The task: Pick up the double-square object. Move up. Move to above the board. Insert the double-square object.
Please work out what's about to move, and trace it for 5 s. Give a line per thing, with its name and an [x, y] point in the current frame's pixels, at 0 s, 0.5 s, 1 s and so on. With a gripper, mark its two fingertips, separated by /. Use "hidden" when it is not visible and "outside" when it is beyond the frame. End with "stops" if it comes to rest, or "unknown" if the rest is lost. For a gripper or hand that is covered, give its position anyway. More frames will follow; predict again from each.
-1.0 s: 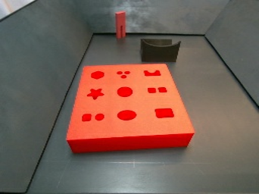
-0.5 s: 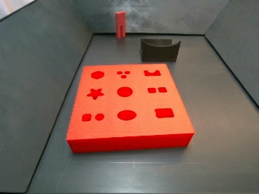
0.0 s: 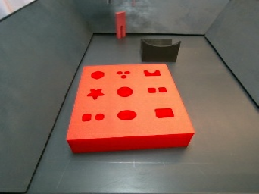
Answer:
red double-square peg: [121, 25] [121, 25] [121, 25] [120, 24] [119, 24] [118, 23] [118, 14] [120, 4] hidden hidden hidden
gripper: [133, 6]/[111, 4] [129, 10]/[110, 7] [128, 20]/[111, 15] [123, 20]/[114, 17] [121, 19]/[114, 16] [121, 19]/[114, 16] [122, 7]/[115, 6] outside outside outside outside

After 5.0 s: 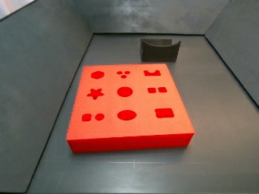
red double-square peg: hidden hidden hidden [118, 0] [121, 0] [138, 2] [141, 17] [144, 32] [153, 41] [157, 47] [159, 49]
gripper: outside outside outside outside outside outside [151, 3]/outside [152, 23]/[138, 17] [156, 34]/[148, 27] [159, 40]/[154, 33] [160, 42]/[154, 35]

